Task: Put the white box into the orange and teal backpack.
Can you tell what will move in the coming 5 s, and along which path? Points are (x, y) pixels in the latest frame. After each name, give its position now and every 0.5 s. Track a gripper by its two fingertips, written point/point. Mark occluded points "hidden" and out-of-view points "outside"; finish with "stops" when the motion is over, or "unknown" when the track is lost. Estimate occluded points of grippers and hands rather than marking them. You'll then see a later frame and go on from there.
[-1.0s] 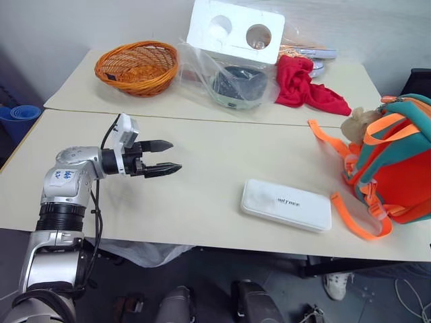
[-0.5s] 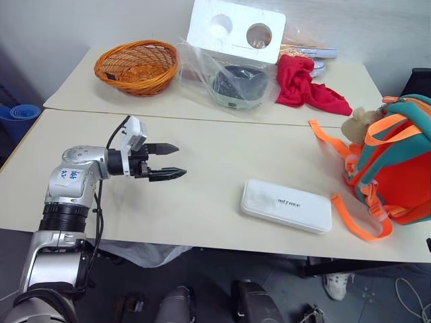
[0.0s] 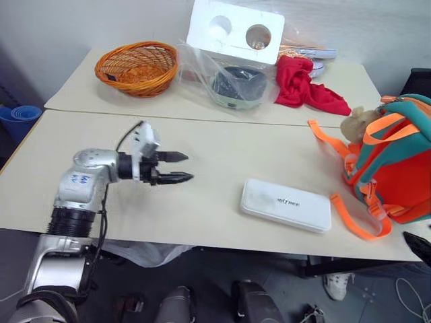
white box: (286, 205) (286, 205) (282, 202) (277, 200) (270, 194) (259, 184) (248, 174) (228, 143) (204, 115) (189, 93) (211, 99)
orange and teal backpack: (400, 160) (400, 160) (400, 160) (400, 160) (400, 160) (400, 160) (400, 160) (399, 153) (384, 146) (336, 146) (310, 161)
beige plush keychain: (361, 126) (361, 126) (360, 125) (358, 124) (359, 125) (359, 125) (360, 125) (361, 115) (341, 112) (270, 130) (257, 163)
left gripper: (189, 157)/(194, 176) (220, 189)/(223, 193) (218, 187)/(222, 190) (217, 186)/(221, 186) (223, 184)/(227, 184) (228, 176)/(231, 175) (232, 169)/(236, 167) (212, 142)/(214, 139) (188, 118)/(190, 114) (170, 101)/(171, 95) (183, 108)/(185, 103)
right gripper: (403, 232)/(427, 224) (349, 223)/(357, 221) (335, 216)/(341, 214) (322, 209)/(325, 207) (321, 204)/(327, 203) (331, 201)/(346, 198) (342, 197)/(366, 193) (338, 161)/(361, 156) (322, 140)/(337, 138) (273, 160)/(278, 156) (291, 191)/(291, 184)

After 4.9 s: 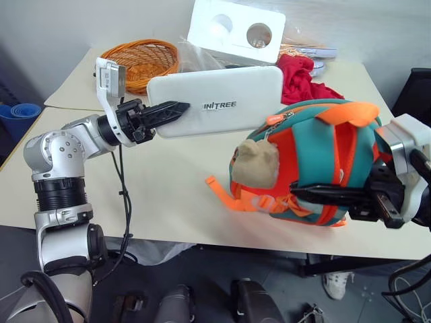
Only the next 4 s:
white box: (215, 102) (200, 93) (209, 102) (220, 111) (245, 155) hidden hidden hidden hidden
orange and teal backpack: (310, 161) (312, 159) (318, 161) (321, 159) (321, 156) (319, 154) stops
beige plush keychain: (255, 164) (264, 163) (270, 161) (273, 159) (271, 182) (265, 165) (265, 151) (274, 148) (252, 128)
left gripper: (188, 110)/(191, 105) (170, 102)/(172, 98) (181, 106)/(184, 106) (192, 109)/(195, 116) (228, 141)/(232, 159) (223, 129)/(225, 153) (230, 115)/(230, 145) (261, 131)/(263, 153) (238, 117)/(241, 128)
right gripper: (290, 192)/(290, 184) (294, 189)/(295, 183) (306, 191)/(307, 185) (309, 187)/(310, 181) (307, 180)/(308, 175) (298, 178)/(300, 173) (291, 176)/(293, 172) (289, 172)/(291, 168) (301, 175)/(303, 171)

